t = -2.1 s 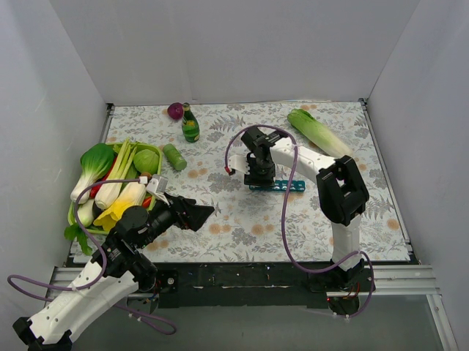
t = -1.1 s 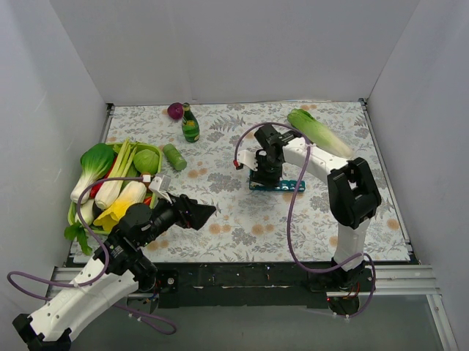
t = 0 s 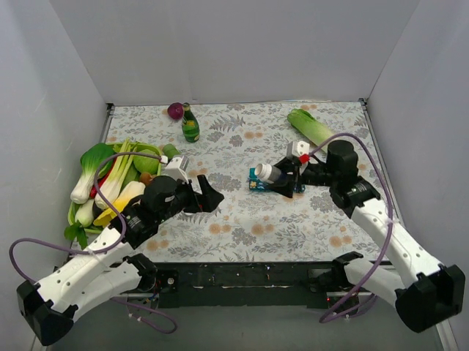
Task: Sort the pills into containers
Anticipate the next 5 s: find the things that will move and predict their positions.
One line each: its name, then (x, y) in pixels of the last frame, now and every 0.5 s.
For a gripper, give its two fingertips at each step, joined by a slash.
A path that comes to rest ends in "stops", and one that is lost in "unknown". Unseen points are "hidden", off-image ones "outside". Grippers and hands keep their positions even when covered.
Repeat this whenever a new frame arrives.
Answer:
white pill bottle: (271, 174) (275, 184) (277, 190) (277, 191) (277, 192) (278, 193) (276, 196) (275, 196) stops
white bottle cap: (189, 210) hidden hidden hidden hidden hidden (243, 186) (249, 187) (259, 189) stops
robot's left gripper: (200, 194)/(223, 195) (195, 200)/(216, 197) (183, 209)/(202, 206) (182, 212)/(196, 209) (185, 210)/(196, 207) (187, 210)/(196, 208) (229, 189)/(236, 187) (255, 189)/(258, 186) (259, 189)/(262, 185) stops
robot's right gripper: (264, 186)/(266, 170) (268, 200)/(271, 183) (267, 202)/(270, 186) (268, 201)/(271, 186) (268, 202)/(271, 187) (268, 203)/(271, 188) (268, 209)/(270, 193) (268, 205)/(270, 189) stops

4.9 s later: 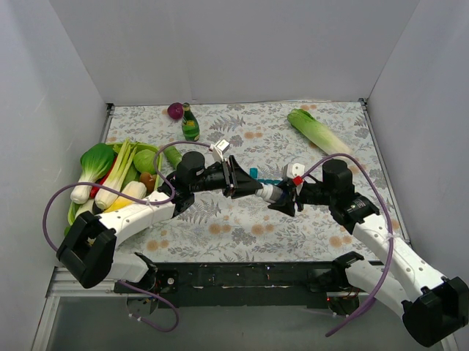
white pill bottle: (273, 194) (272, 197) (273, 198) (271, 205) (269, 213) (269, 217) (271, 212) (274, 212) (273, 209) (273, 212) (270, 223)
white bottle cap: (259, 190) (260, 193) (261, 195) (259, 201) (257, 209) (257, 212) (259, 208) (261, 209) (261, 207) (261, 211) (258, 220)
robot's left gripper: (259, 190)/(262, 186) (259, 193)/(263, 189) (259, 195)/(264, 191) (259, 198)/(263, 195) (255, 209)/(258, 210) (256, 211)/(259, 210) (257, 208)/(262, 206) (259, 212)/(264, 208) (260, 210)/(264, 204) (261, 213)/(265, 209) (256, 219)/(260, 221)
robot's right gripper: (267, 205)/(270, 190) (267, 208)/(270, 193) (268, 209)/(271, 194) (265, 215)/(268, 201) (261, 228)/(261, 217) (263, 227)/(264, 214) (266, 221)/(268, 207) (270, 221)/(272, 205) (270, 217)/(272, 200) (269, 223)/(270, 207) (263, 236)/(263, 221)

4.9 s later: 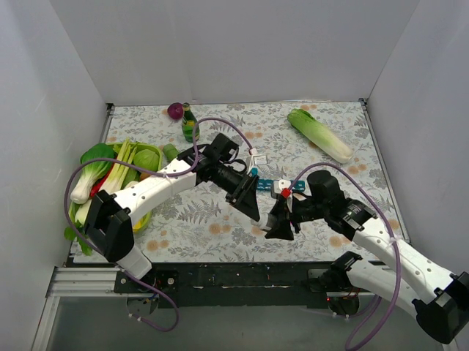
white pill bottle: (270, 222) (267, 227) (268, 218) (268, 213) (265, 210) (268, 196) (269, 194) (269, 195) (269, 202) (268, 209) (264, 214)
white bottle cap: (258, 219) (255, 224) (257, 215) (257, 209) (253, 206) (255, 192) (256, 191) (257, 192) (257, 198) (257, 204) (255, 210)
robot's left gripper: (256, 218)/(260, 220) (255, 219)/(258, 224) (260, 218)/(264, 227) (257, 208)/(265, 222) (242, 195)/(251, 208) (240, 192)/(251, 193) (251, 192)/(261, 189) (255, 191)/(262, 189) (257, 197)/(263, 197) (257, 203)/(260, 207) (253, 204)/(255, 210)
robot's right gripper: (263, 235)/(263, 220) (260, 240)/(259, 228) (258, 234)/(256, 221) (258, 228)/(256, 214) (258, 223)/(257, 207) (260, 207)/(262, 190) (261, 205)/(264, 188) (262, 205)/(264, 188) (262, 211)/(264, 195) (259, 223)/(258, 209) (256, 227)/(253, 215)

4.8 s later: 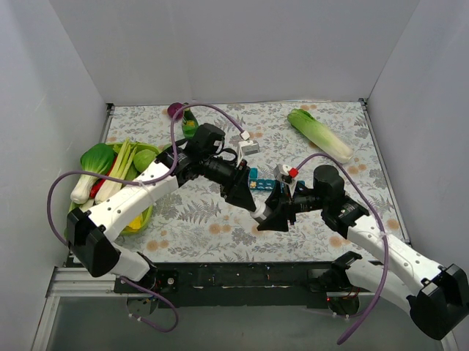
white pill bottle: (265, 214) (264, 215) (265, 205) (266, 193) (267, 193) (267, 194) (267, 198) (267, 202) (264, 209) stops
white bottle cap: (255, 209) (254, 211) (253, 201) (253, 190) (255, 190) (255, 192) (255, 194) (255, 197) (254, 204) stops
robot's left gripper: (254, 204)/(256, 209) (253, 201)/(255, 212) (240, 184)/(251, 199) (237, 190)/(252, 180) (250, 194)/(263, 183) (256, 189)/(262, 184) (256, 191)/(263, 188) (256, 190)/(262, 191) (257, 195)/(260, 200) stops
robot's right gripper: (256, 226)/(254, 214) (256, 229)/(253, 217) (256, 224)/(254, 210) (262, 204)/(264, 187) (264, 202)/(266, 185) (264, 204)/(266, 187) (262, 209)/(264, 193) (258, 214)/(260, 199) (257, 221)/(256, 209) stops

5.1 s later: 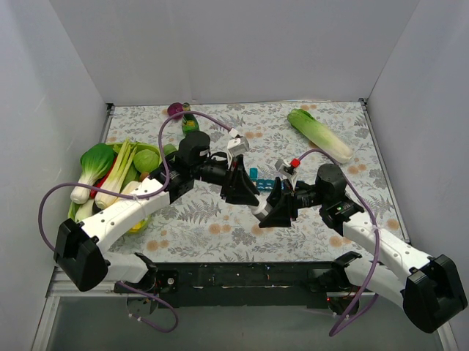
white pill bottle: (264, 211) (263, 209) (263, 203) (265, 194) (265, 193) (265, 202) (263, 203) (263, 198) (265, 188) (265, 189) (264, 200)
white bottle cap: (254, 205) (254, 203) (252, 199) (251, 192) (252, 191) (254, 198) (254, 197) (254, 192) (254, 185) (254, 186) (254, 195)
robot's left gripper: (260, 196)/(260, 203) (256, 186)/(259, 206) (239, 165)/(252, 178) (244, 186)/(258, 181) (251, 191)/(259, 188) (253, 195)/(258, 196) (252, 189)/(257, 197) (238, 172)/(249, 177) (244, 181)/(258, 173) (254, 183)/(262, 179) (255, 188)/(261, 191)
robot's right gripper: (258, 223)/(255, 213) (258, 219)/(255, 211) (257, 212)/(256, 198) (260, 204)/(262, 187) (260, 203)/(262, 187) (257, 215)/(258, 200) (256, 220)/(254, 209) (257, 206)/(258, 192) (262, 200)/(264, 183) (262, 200)/(265, 184) (259, 211)/(260, 196)

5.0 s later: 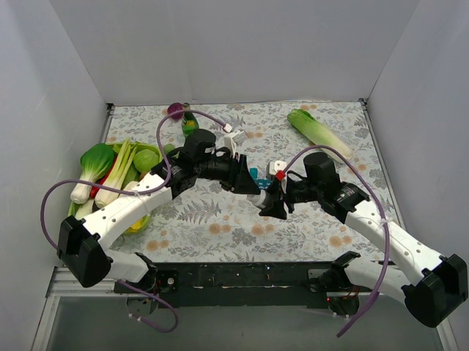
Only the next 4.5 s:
white bottle cap: (254, 196) (254, 194) (254, 190) (255, 189) (256, 193) (254, 206) (254, 205) (252, 195) (253, 192) (253, 206)
robot's left gripper: (255, 189)/(260, 191) (242, 170)/(254, 180) (240, 179)/(257, 174) (248, 191)/(264, 187) (255, 191)/(263, 190) (253, 200)/(256, 206) (233, 175)/(243, 190) (240, 190)/(255, 182) (251, 196)/(261, 191) (251, 202)/(256, 204)
robot's right gripper: (258, 212)/(259, 197) (258, 213)/(258, 200) (261, 206)/(263, 192) (261, 205)/(263, 191) (262, 208)/(264, 193) (257, 223)/(255, 212) (257, 220)/(256, 209) (260, 206)/(261, 190) (261, 204)/(262, 187) (257, 217)/(257, 201)

